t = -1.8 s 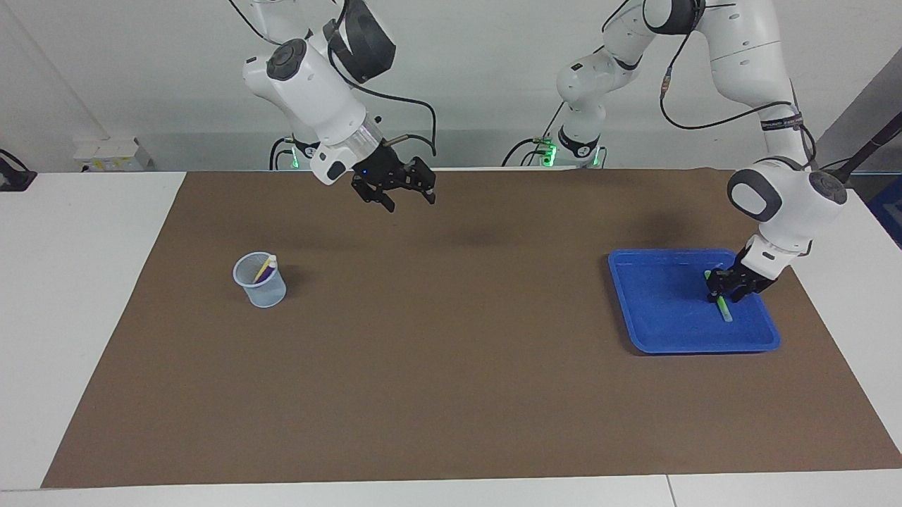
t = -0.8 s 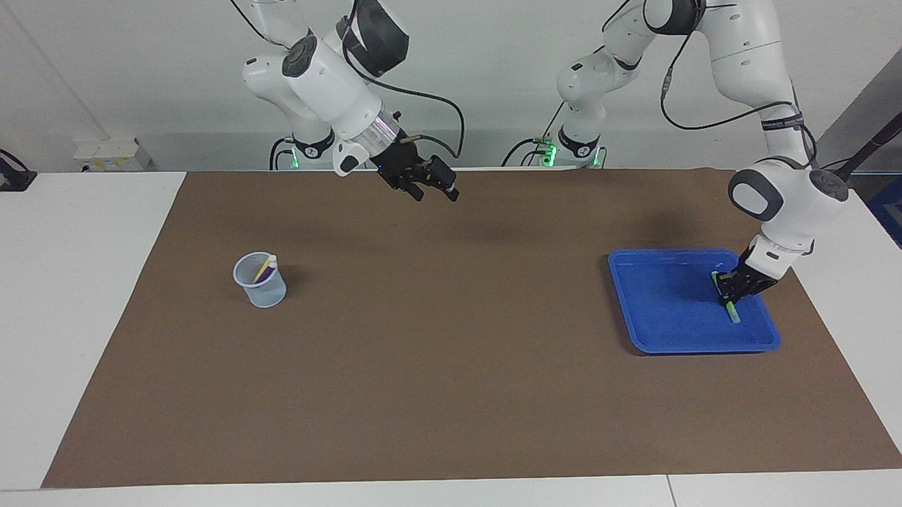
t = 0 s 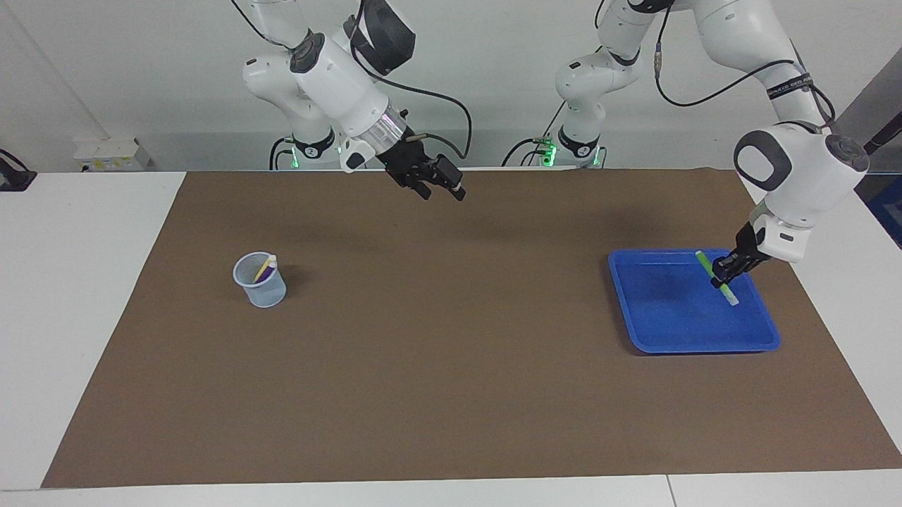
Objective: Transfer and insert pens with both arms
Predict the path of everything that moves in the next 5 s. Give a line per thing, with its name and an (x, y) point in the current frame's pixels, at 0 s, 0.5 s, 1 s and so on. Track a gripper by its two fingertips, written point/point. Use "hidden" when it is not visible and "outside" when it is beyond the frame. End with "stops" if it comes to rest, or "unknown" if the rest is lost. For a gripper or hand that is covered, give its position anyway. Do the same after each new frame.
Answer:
green pen: (717, 277) (710, 256) (683, 228) (648, 217) (607, 204) (575, 193) (570, 189) (566, 186) stops
robot's left gripper: (718, 284)/(723, 282) (713, 262)/(717, 258) (688, 234)/(689, 230) (657, 225)/(655, 220) (612, 211)/(610, 206) (582, 199)/(580, 193) (577, 194)/(575, 189) stops
robot's right gripper: (430, 197)/(462, 197) (430, 197)/(462, 197) (430, 197)/(462, 197) (430, 197)/(462, 198) (430, 197)/(461, 198) (439, 197)/(468, 197) (482, 188)/(509, 186) (508, 173)/(534, 169) (532, 185)/(554, 181) (542, 185)/(558, 182) (546, 185)/(557, 183)

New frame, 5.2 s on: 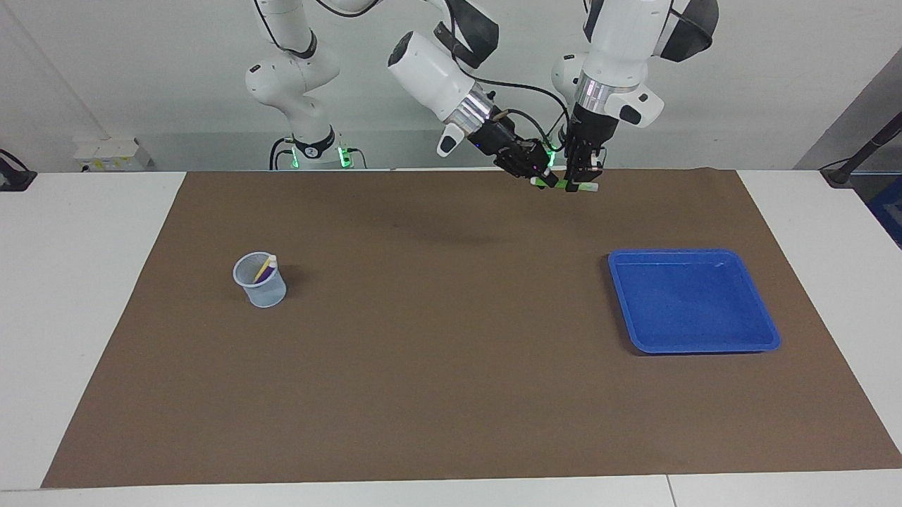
green pen: (564, 184) (564, 184) (563, 185) (550, 189) (470, 213) (374, 223) (277, 236) (250, 259) (254, 274) (259, 287) (259, 287)
robot's left gripper: (572, 190)/(569, 185) (572, 190)/(570, 185) (572, 191)/(569, 184) (577, 193)/(567, 169) (597, 197)/(597, 174) (650, 199)/(666, 182) (693, 190)/(719, 183) (701, 186)/(729, 181) (703, 186)/(733, 180) (695, 195)/(728, 189) (691, 206)/(726, 201)
robot's right gripper: (546, 185)/(557, 183) (550, 184)/(556, 183) (550, 184)/(556, 183) (540, 190)/(546, 189) (464, 216)/(471, 213) (359, 217)/(367, 213) (271, 235)/(278, 230) (250, 256)/(257, 250) (249, 262)/(261, 252) (237, 229)/(277, 203) (248, 204)/(291, 183)

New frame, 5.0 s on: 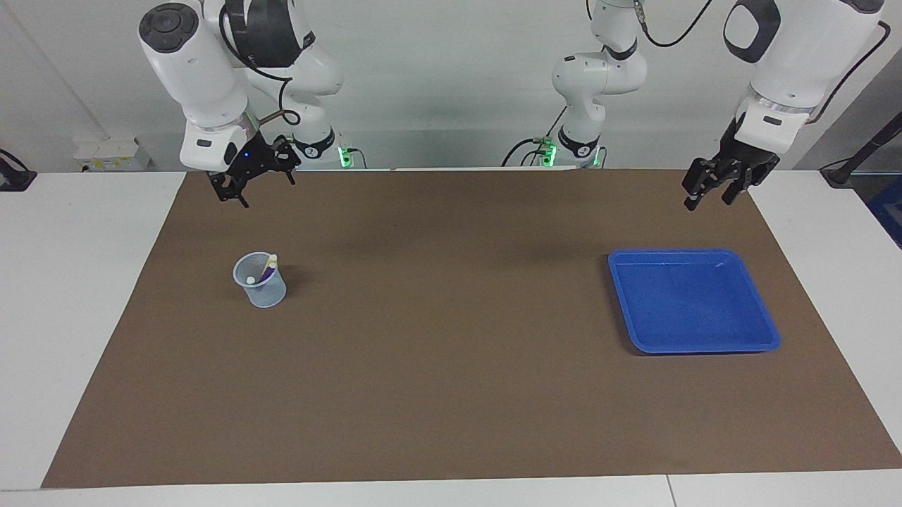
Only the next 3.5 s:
robot's right gripper: (248, 204)/(291, 183) (251, 186)/(298, 170) (251, 190)/(300, 176) (253, 192)/(302, 179) (249, 193)/(297, 180) (240, 193)/(289, 182) (237, 191)/(287, 183) (209, 187)/(260, 182)

